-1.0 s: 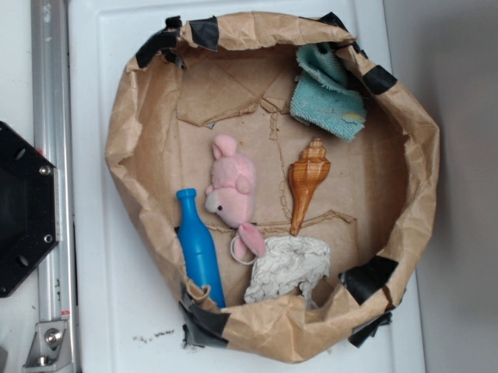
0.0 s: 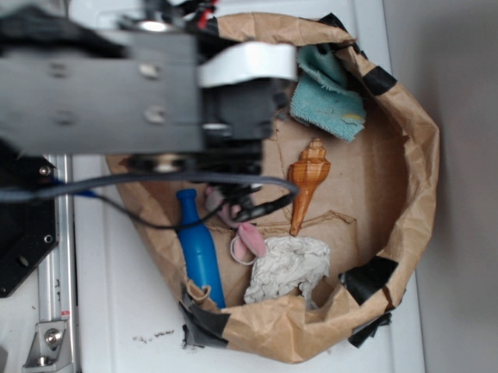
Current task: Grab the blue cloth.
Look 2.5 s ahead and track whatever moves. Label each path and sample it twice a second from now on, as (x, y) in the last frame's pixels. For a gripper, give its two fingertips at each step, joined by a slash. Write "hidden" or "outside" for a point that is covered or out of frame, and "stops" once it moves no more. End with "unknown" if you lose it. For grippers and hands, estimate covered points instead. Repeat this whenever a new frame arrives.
black robot gripper: (216, 190)/(222, 117) (295, 181)/(304, 112) (302, 144)/(327, 90) (314, 125)/(334, 93) (289, 141)/(309, 108) (254, 162)/(278, 122)

